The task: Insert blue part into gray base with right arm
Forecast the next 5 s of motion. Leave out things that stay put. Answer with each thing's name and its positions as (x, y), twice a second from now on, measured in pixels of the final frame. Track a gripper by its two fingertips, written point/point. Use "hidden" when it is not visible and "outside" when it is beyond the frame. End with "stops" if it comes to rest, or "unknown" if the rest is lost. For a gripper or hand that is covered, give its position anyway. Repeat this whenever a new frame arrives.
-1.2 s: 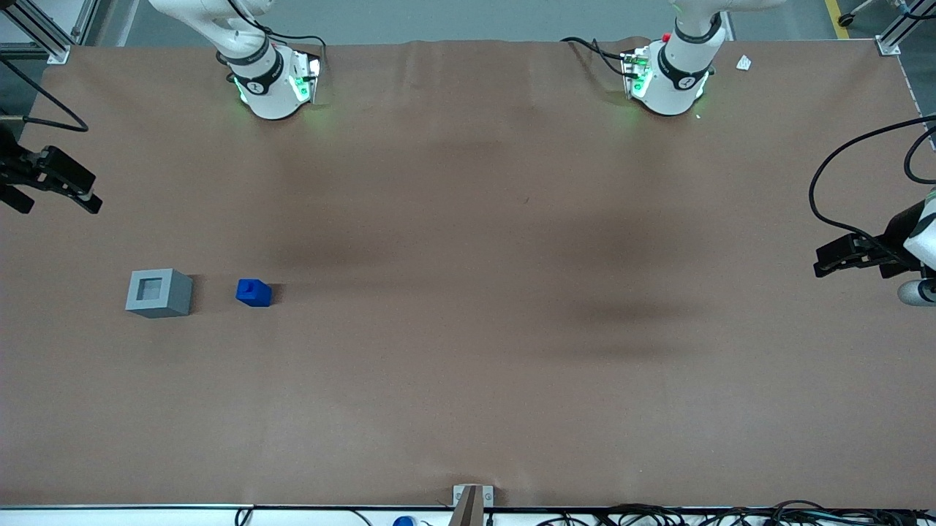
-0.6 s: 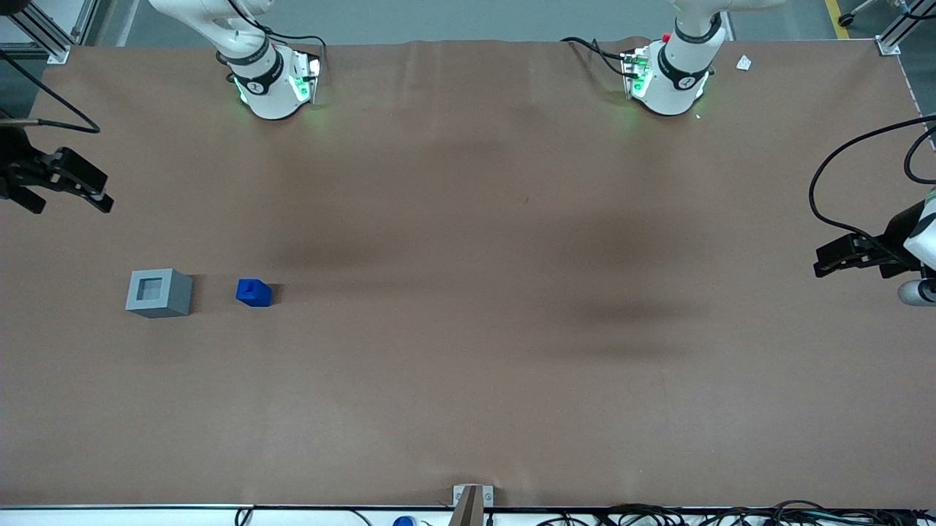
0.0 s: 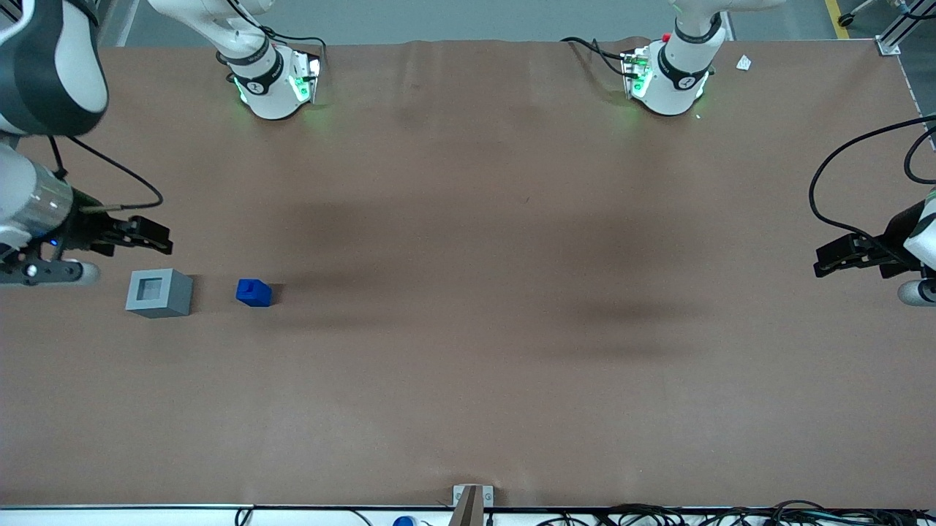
blue part: (254, 292) (254, 292) (254, 292) (254, 292) (254, 292) (254, 293) (233, 294) (184, 294) (142, 291) (127, 289) (129, 288)
gripper: (116, 251)/(169, 249) (159, 278)/(205, 276) (193, 291)/(236, 290) (217, 296)/(257, 294) (230, 289)/(267, 287) (239, 289)/(262, 288) (226, 288)/(247, 287) (163, 289)/(186, 289) (121, 285)/(144, 285) (107, 283)/(130, 281) (112, 284)/(134, 282)

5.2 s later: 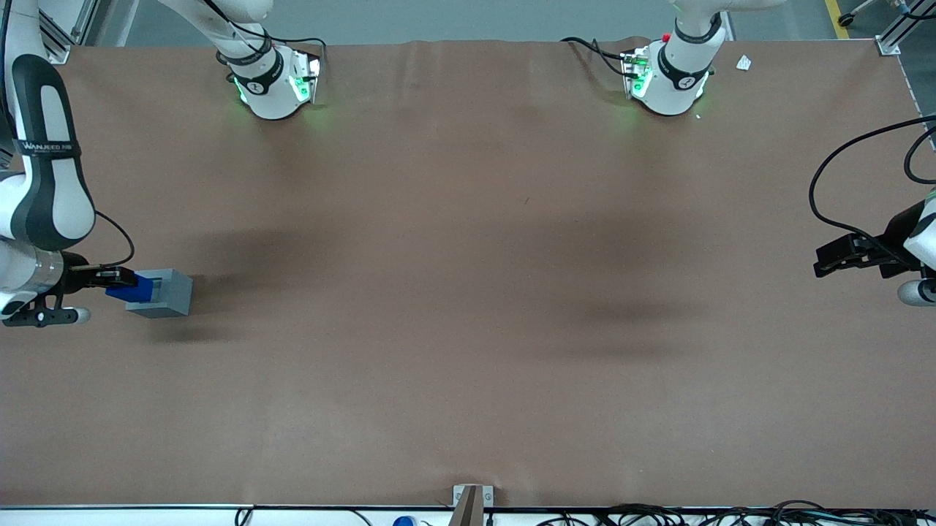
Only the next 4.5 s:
gripper: (113, 284)/(136, 282) (117, 283)/(139, 282) (120, 282)/(141, 281) (121, 282)/(143, 281) (126, 282)/(147, 281) (125, 282)/(149, 281) (109, 286)/(150, 284) (82, 294)/(129, 290) (75, 284)/(128, 278) (92, 258)/(145, 255)

